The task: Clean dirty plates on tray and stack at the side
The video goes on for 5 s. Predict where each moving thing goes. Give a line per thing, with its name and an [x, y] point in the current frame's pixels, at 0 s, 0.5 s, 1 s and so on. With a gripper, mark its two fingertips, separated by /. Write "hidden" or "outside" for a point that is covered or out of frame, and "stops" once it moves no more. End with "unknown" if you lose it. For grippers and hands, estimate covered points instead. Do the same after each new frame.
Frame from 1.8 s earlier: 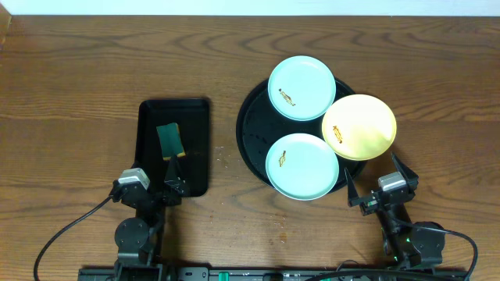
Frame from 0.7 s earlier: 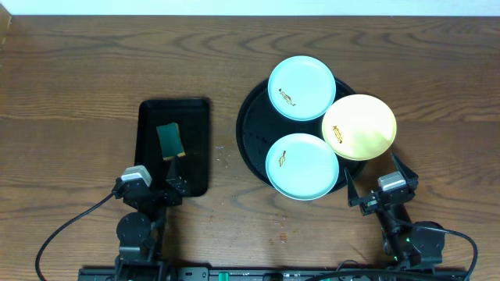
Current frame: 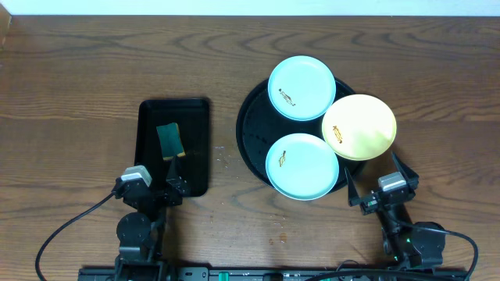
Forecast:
robot's left gripper: [141, 165]/[176, 158] [141, 165]/[175, 158] [141, 165]/[175, 158] [140, 165]/[175, 158] [140, 165]/[175, 158] [140, 165]/[175, 158] [140, 165]/[175, 158] [140, 165]/[175, 158] [128, 161]/[168, 152] [139, 126]/[180, 122] [155, 131]/[187, 128]
robot's right gripper: [347, 168]/[389, 154] [345, 169]/[387, 153] [354, 159]/[397, 145] [346, 130]/[370, 130] [330, 174]/[344, 176] [329, 171]/[340, 175] [331, 175]/[335, 176] [330, 173]/[336, 175] [327, 173]/[339, 177] stops

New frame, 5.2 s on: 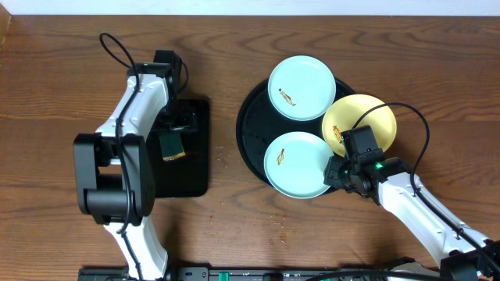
robot's left gripper: [156, 135]/[187, 132] [155, 140]/[182, 133] [158, 139]/[182, 132] [165, 156]/[171, 154] [158, 143]/[180, 137] [160, 140]/[180, 135] [160, 140]/[180, 135] [160, 140]/[180, 135] [160, 140]/[180, 135] [159, 144]/[180, 138] [169, 142]/[171, 142]
robot's right gripper: [325, 172]/[341, 177] [325, 172]/[341, 177] [325, 172]/[341, 177] [324, 172]/[342, 177] [324, 172]/[342, 177] [325, 172]/[335, 174] [329, 161]/[329, 161] [328, 162]/[334, 163] stops

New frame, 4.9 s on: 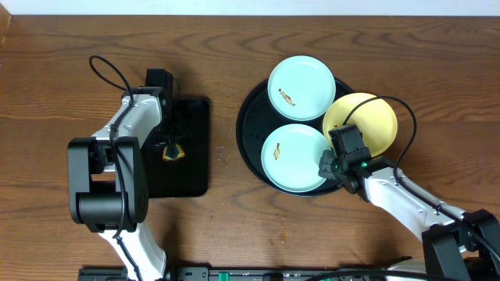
green and yellow sponge: [172, 144] [163, 130] [159, 128] [162, 130] [164, 130] [168, 129] [191, 132] [250, 142] [277, 146] stops
robot's left gripper: [170, 143]/[171, 142] [155, 118]/[157, 118] [150, 122]/[152, 122] [154, 122]/[155, 121] [159, 121]/[161, 121] [162, 123]/[164, 122] [186, 119]/[188, 119] [266, 128]/[268, 129] [282, 141]/[283, 142] [278, 141]/[280, 142] [278, 142]/[279, 143]

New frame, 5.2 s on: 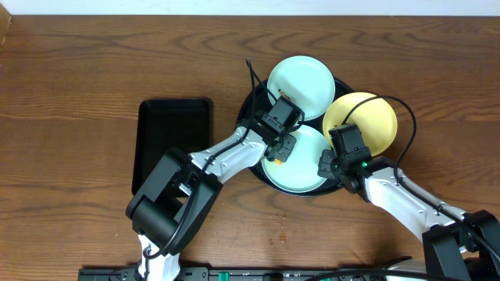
green and yellow sponge: [280, 148] [285, 151] [287, 153] [205, 137] [175, 143] stops
light blue plate: [297, 158] [297, 158] [297, 158] [297, 158] [297, 158] [303, 156] [309, 143] [314, 123] [313, 122] [310, 128] [351, 122]
robot's left gripper: [279, 143]/[280, 144] [290, 150]/[291, 151] [304, 139]/[305, 140] [195, 131]/[197, 131] [170, 140]/[173, 140] [157, 143]/[187, 139] stops
robot's right gripper: [329, 163]/[329, 163] [329, 163]/[329, 163] [329, 163]/[329, 163] [329, 163]/[330, 163] [329, 164]/[330, 164] [332, 156]/[332, 156] [361, 127]/[361, 127] [349, 108]/[349, 108] [323, 105]/[323, 105] [327, 110]/[327, 110] [458, 88]/[458, 88]

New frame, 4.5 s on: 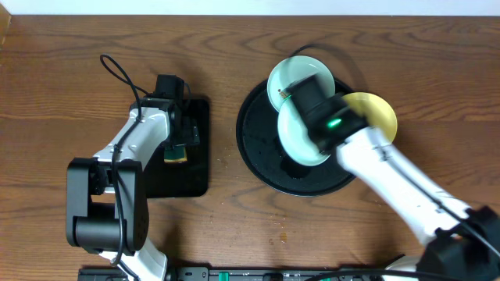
light blue plate: [309, 129] [354, 122] [398, 115] [425, 111] stops
yellow plate: [360, 126] [359, 127] [357, 128] [356, 129] [356, 129] [356, 129] [346, 132] [321, 139] [305, 145] [300, 150] [303, 154]
robot's right gripper: [331, 108]/[331, 108] [464, 91]/[464, 91] [460, 116]/[467, 121] [446, 89]/[466, 94] [381, 111]/[401, 110] [391, 129]/[399, 129] [389, 134]/[389, 134] [354, 142]/[354, 142] [331, 151]/[331, 151] [334, 153]/[334, 153] [338, 164]/[338, 164]

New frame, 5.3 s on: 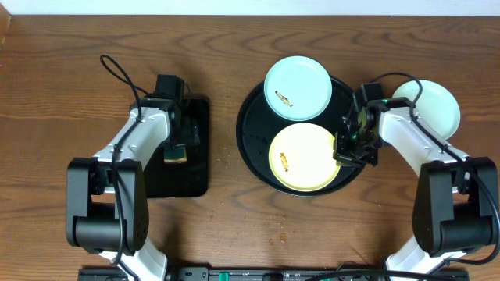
yellow plate: [305, 157] [305, 158] [308, 154] [307, 151] [306, 149] stops
robot's left gripper: [156, 143]/[188, 139] [156, 143]/[188, 139] [156, 143]/[188, 139] [156, 143]/[188, 139] [156, 143]/[188, 139] [162, 144]/[189, 140] [164, 145]/[188, 142] [166, 157]/[185, 154] [164, 139]/[190, 135] [163, 140]/[187, 137] [170, 142]/[178, 141]
robot's right gripper: [338, 163]/[338, 163] [333, 145]/[343, 146] [338, 146]/[338, 146] stops

